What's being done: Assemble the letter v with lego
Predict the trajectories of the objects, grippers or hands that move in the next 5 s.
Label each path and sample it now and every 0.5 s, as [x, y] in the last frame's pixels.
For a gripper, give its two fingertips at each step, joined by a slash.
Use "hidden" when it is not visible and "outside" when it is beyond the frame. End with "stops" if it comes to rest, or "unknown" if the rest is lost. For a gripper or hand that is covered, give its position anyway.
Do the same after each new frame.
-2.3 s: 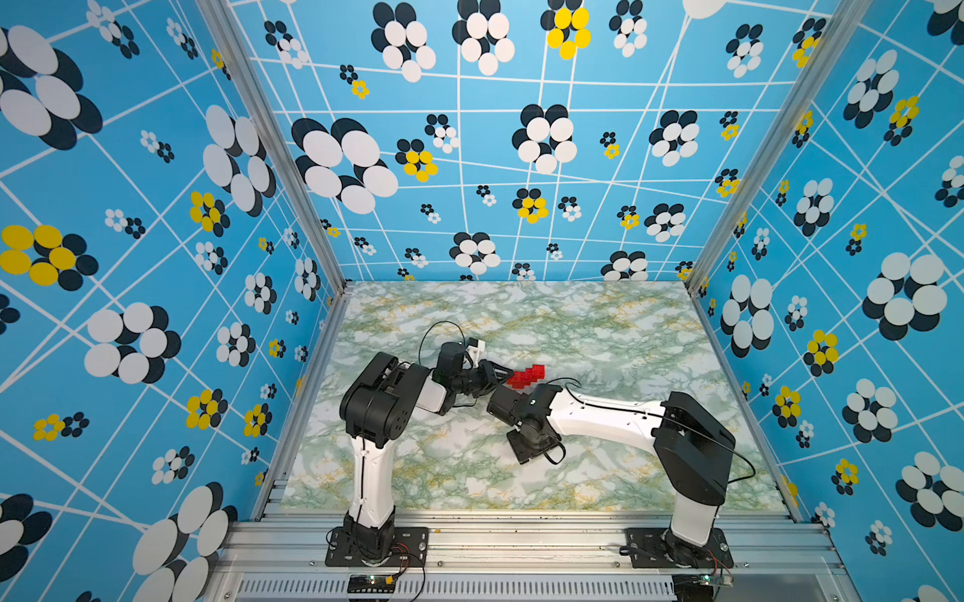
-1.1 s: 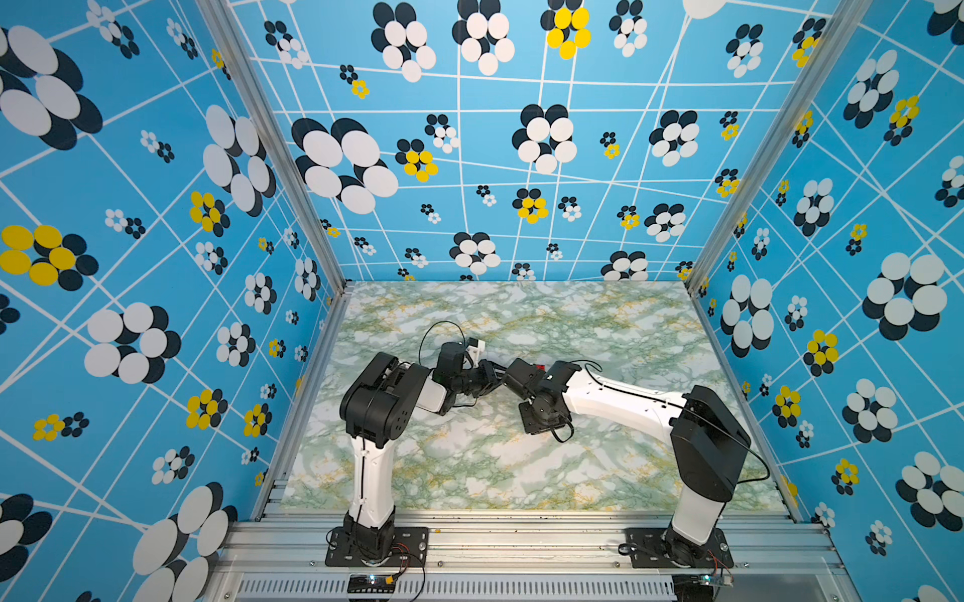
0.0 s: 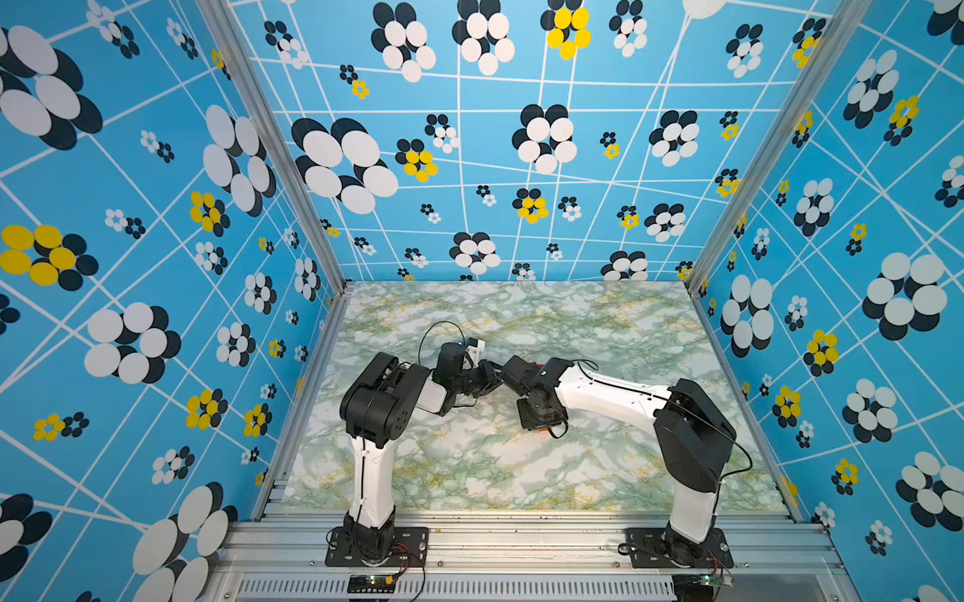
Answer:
robot's right gripper: [534, 422]/[546, 420] [535, 422]/[546, 420] [534, 420]/[546, 419] [531, 417]/[544, 417] [531, 420]/[543, 421] [535, 422]/[547, 422] [534, 420]/[546, 420] [534, 419]/[546, 419] [532, 418]/[544, 417] [528, 418]/[546, 417] [540, 378]/[566, 382]

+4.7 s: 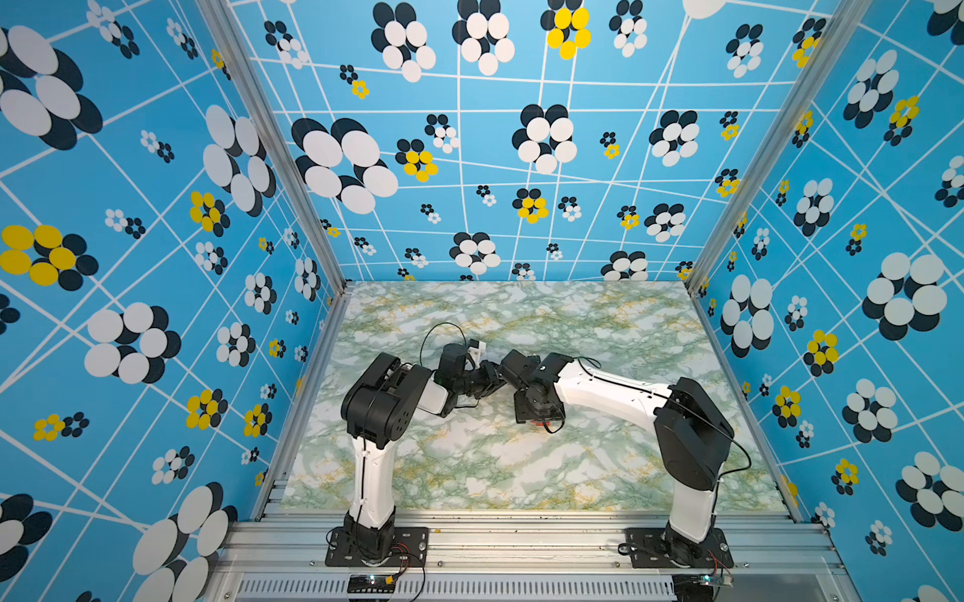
robot's left gripper: [511, 378]/[515, 374] [520, 383]/[524, 379] [529, 384]/[533, 380] [533, 382]/[537, 378] [534, 382]/[538, 378] [534, 382]/[539, 378] [535, 383]/[540, 378] [534, 383]/[540, 378] [534, 384]/[541, 377] [530, 385]/[539, 377] [514, 385]/[526, 376]
robot's right gripper: [525, 415]/[550, 413] [566, 369]/[587, 380] [560, 371]/[573, 390] [557, 371]/[568, 388] [550, 374]/[561, 390] stops

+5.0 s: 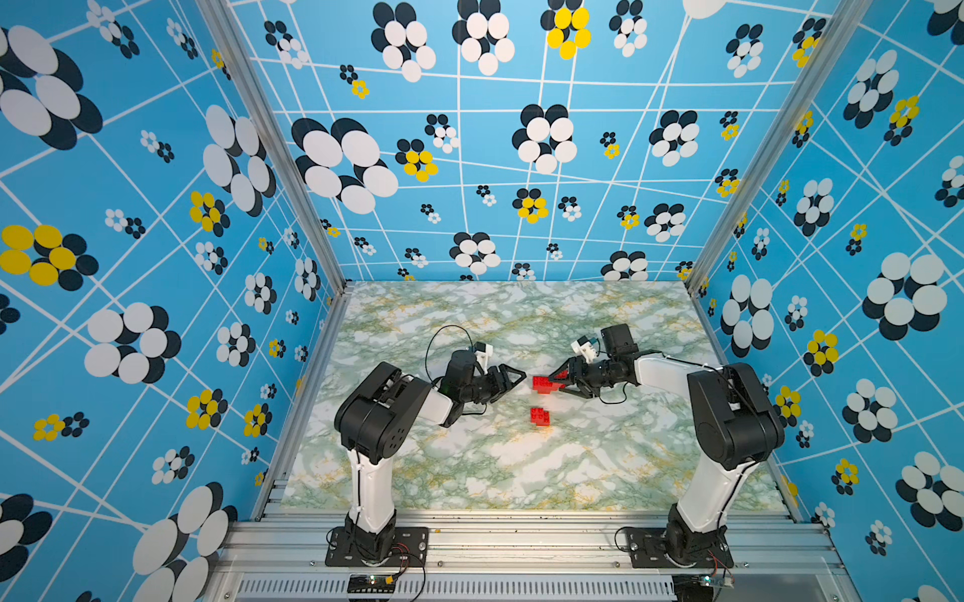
small red lego piece: [539, 417] [539, 417] [539, 417] [539, 418] [539, 421] hidden hidden hidden [529, 382] stops
robot's left gripper: [514, 385]/[526, 376] [528, 396]/[545, 400] [534, 401]/[550, 409] [535, 408]/[550, 416] [534, 417]/[552, 428] [534, 412]/[551, 425] [533, 418]/[548, 432] [536, 418]/[545, 426] [528, 399]/[537, 407] [524, 365]/[530, 375] [527, 371]/[530, 382]

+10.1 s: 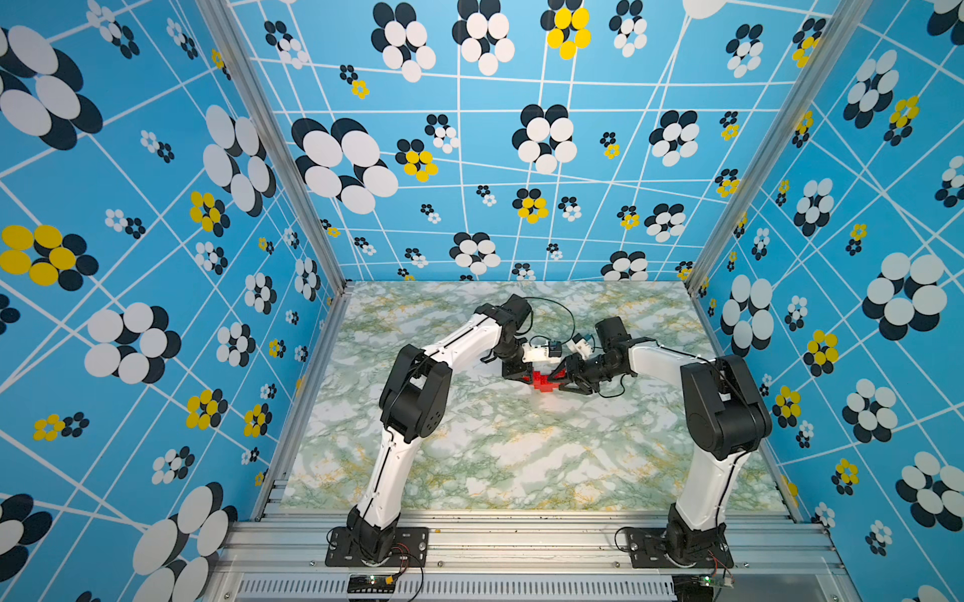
robot's left gripper: [531, 373]/[531, 383] [531, 372]/[532, 383] [529, 372]/[530, 383] [529, 373]/[530, 383] [529, 372]/[529, 383] [529, 369]/[529, 390] [530, 361]/[531, 394] [517, 348]/[529, 383] [493, 370]/[517, 395] [476, 352]/[504, 375] [467, 351]/[496, 371]
robot's right gripper: [548, 380]/[559, 388] [549, 381]/[559, 389] [548, 382]/[559, 390] [548, 382]/[559, 390] [549, 382]/[559, 390] [548, 382]/[559, 390] [548, 385]/[565, 396] [569, 367]/[594, 360] [559, 372]/[564, 347] [548, 389]/[550, 365] [545, 390]/[547, 372]

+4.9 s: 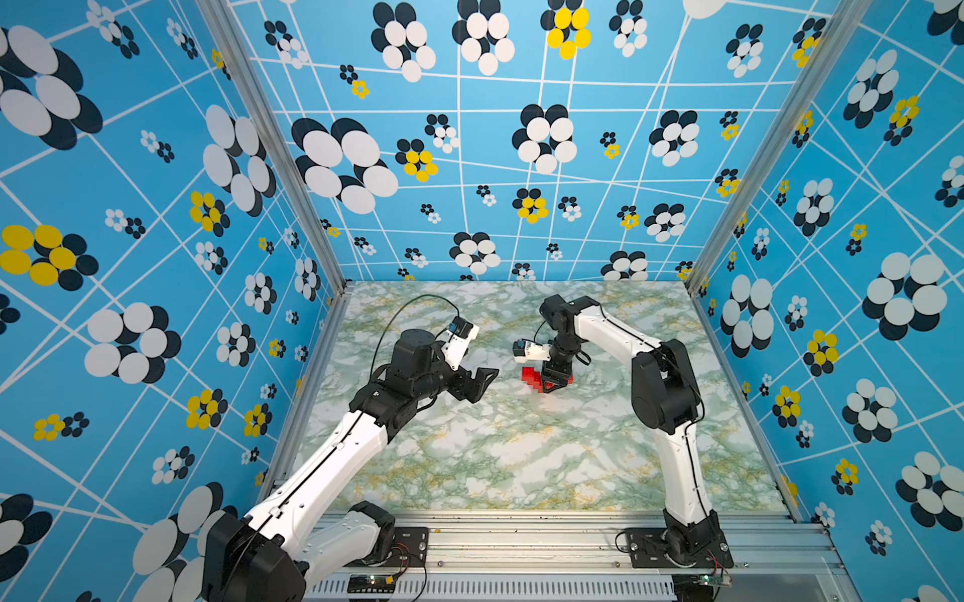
red stepped lego assembly: [553, 382] [553, 382] [551, 379] [551, 379] [550, 381] [542, 401] [535, 409] stops
small red lego piece: [529, 373] [529, 372] [529, 370] [529, 370] [527, 369] [519, 387] stops
robot's left gripper: [468, 352]/[497, 372] [463, 349]/[492, 368] [462, 349]/[492, 368] [460, 348]/[490, 367] [457, 349]/[488, 368] [457, 350]/[488, 369] [457, 353]/[487, 372] [456, 353]/[487, 371] [390, 371]/[429, 374] [376, 375]/[414, 374] [388, 361]/[424, 362]
robot's right gripper: [546, 391]/[548, 371] [544, 389]/[546, 374] [543, 386]/[545, 372] [543, 389]/[545, 376] [542, 387]/[544, 377] [533, 411]/[533, 404] [529, 416]/[530, 403] [530, 404]/[534, 389] [598, 373]/[628, 361] [623, 371]/[658, 369] [622, 359]/[657, 359]

